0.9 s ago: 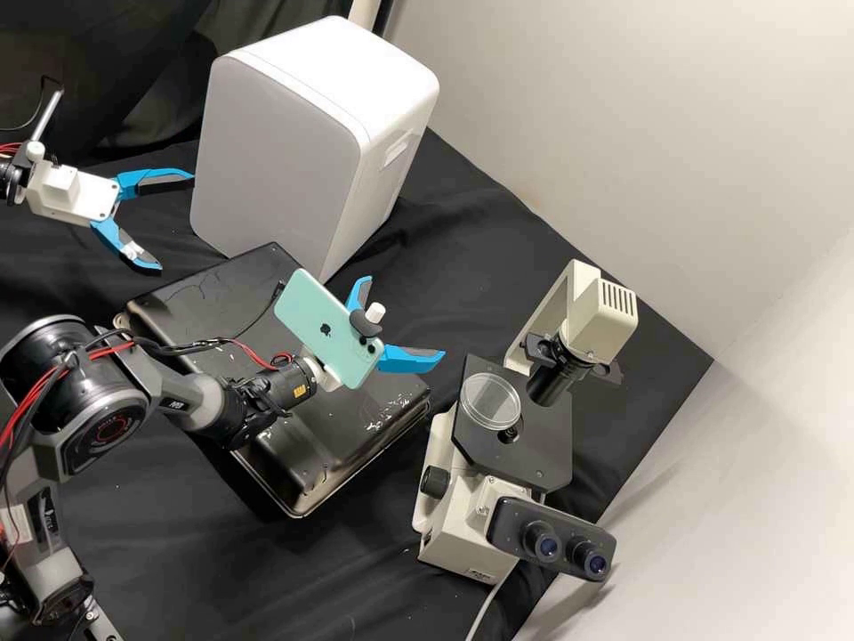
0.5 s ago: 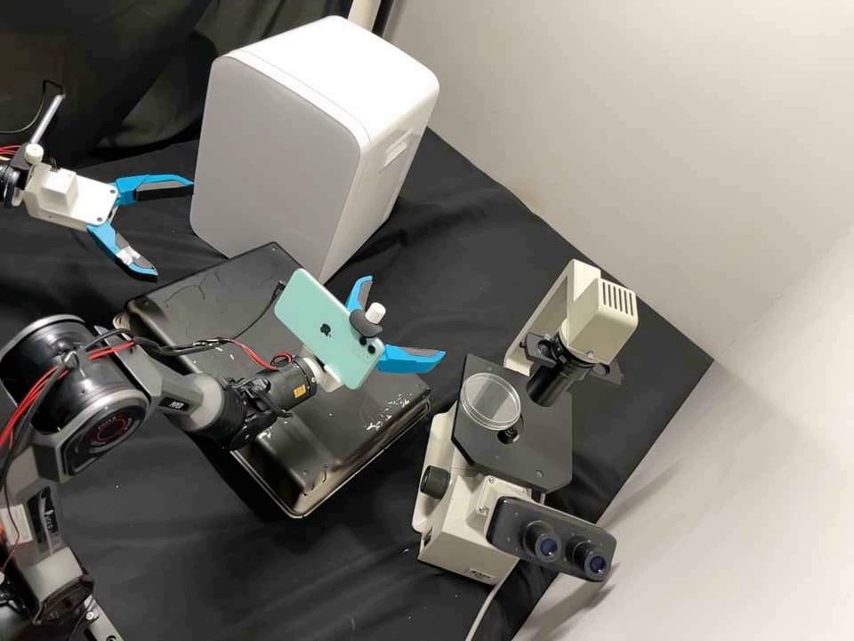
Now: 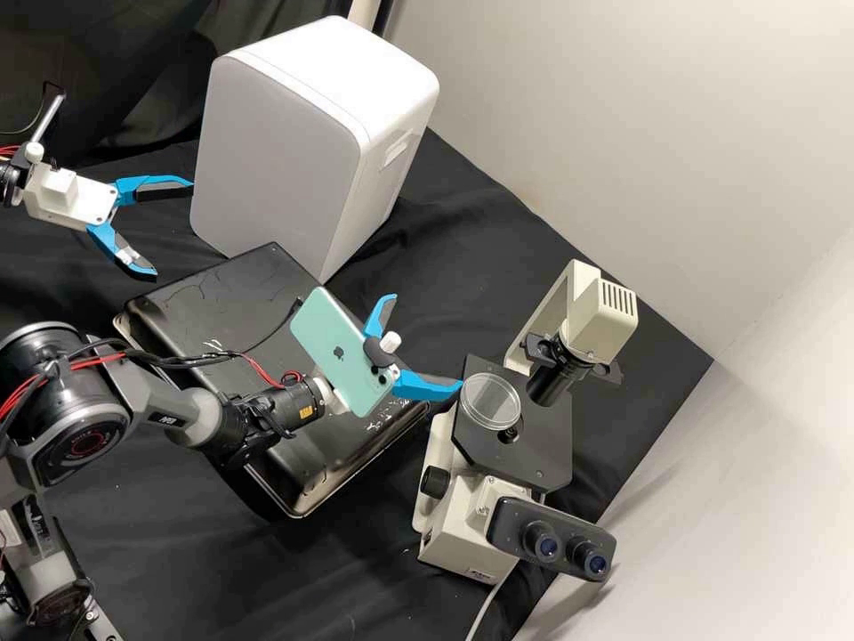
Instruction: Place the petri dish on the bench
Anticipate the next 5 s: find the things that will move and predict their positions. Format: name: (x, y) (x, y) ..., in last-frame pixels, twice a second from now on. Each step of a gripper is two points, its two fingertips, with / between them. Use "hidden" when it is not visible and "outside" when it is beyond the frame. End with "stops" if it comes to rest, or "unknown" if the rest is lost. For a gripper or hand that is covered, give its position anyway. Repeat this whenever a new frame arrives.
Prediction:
right gripper: (396, 295)/(463, 383) (409, 310)/(472, 401) (421, 325)/(480, 418) (439, 338)/(495, 435) (455, 343)/(511, 440) (463, 344)/(517, 438) (465, 344)/(520, 437) (468, 347)/(521, 436) (474, 352)/(523, 434) (479, 357)/(524, 433) (487, 362)/(522, 426)

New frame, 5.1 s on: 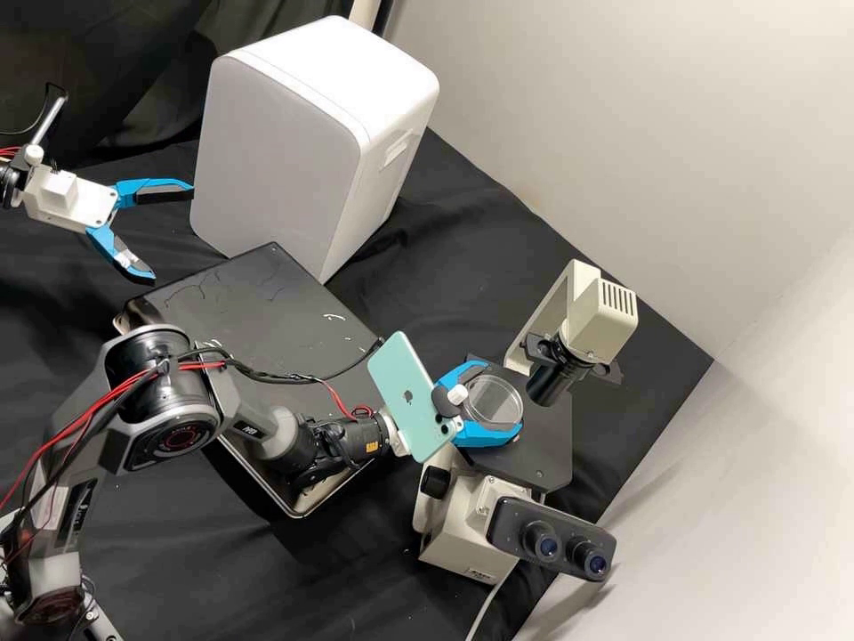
clear round petri dish: (494, 402) (494, 401) (491, 402) (486, 404) (474, 406) (457, 394) (430, 359) (404, 338) (374, 331) (360, 332) (347, 341)
left gripper: (194, 188)/(155, 279) (194, 188)/(155, 279) (194, 188)/(155, 279) (194, 188)/(155, 279) (195, 188)/(156, 278) (195, 189)/(157, 278) (195, 190)/(157, 279) (197, 194)/(157, 283) (198, 199)/(156, 292) (200, 205)/(155, 301) (200, 212)/(153, 309)
right gripper: (488, 363)/(522, 425) (490, 363)/(522, 423) (487, 364)/(519, 425) (482, 365)/(514, 427) (471, 367)/(502, 429) (453, 356)/(486, 419) (422, 320)/(461, 380) (392, 299)/(437, 357) (360, 292)/(408, 347) (345, 296)/(393, 345) (334, 307)/(382, 353)

